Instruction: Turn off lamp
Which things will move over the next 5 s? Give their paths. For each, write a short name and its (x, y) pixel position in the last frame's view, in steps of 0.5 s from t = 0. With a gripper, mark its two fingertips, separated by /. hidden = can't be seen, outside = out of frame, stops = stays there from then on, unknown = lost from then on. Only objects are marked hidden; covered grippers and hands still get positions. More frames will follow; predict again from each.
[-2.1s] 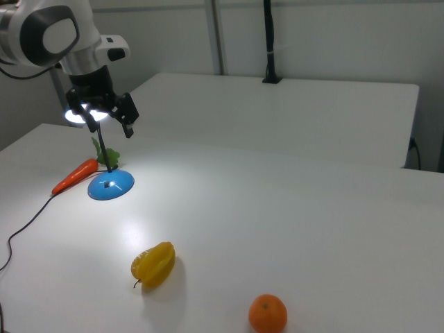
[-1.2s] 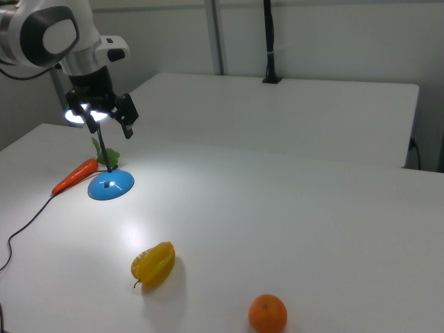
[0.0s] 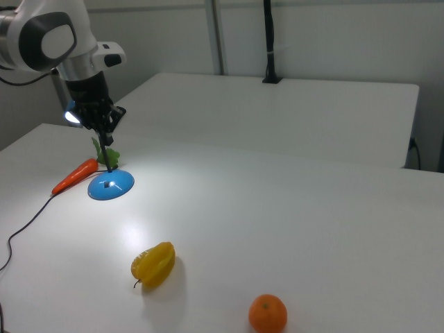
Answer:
gripper: (109, 143)/(109, 143) (102, 150)/(101, 150) (97, 156)/(97, 156) (92, 157)/(92, 157) (97, 157)/(96, 157) (102, 162)/(102, 162) (101, 165)/(101, 165) (105, 169)/(105, 169) (104, 175)/(103, 175) (104, 178)/(103, 178) (105, 183)/(105, 183)

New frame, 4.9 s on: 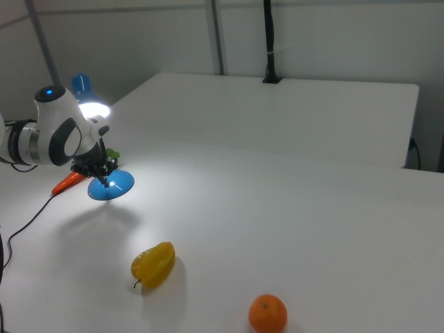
gripper: (105, 182)/(105, 182) (107, 184)/(107, 184) (106, 184)/(105, 184) (106, 184)/(106, 184) (106, 185)/(106, 185) (106, 186)/(106, 186) (107, 186)/(106, 186) (108, 190)/(108, 190) (104, 186)/(104, 186) (98, 175)/(81, 176) (87, 153)/(53, 149)

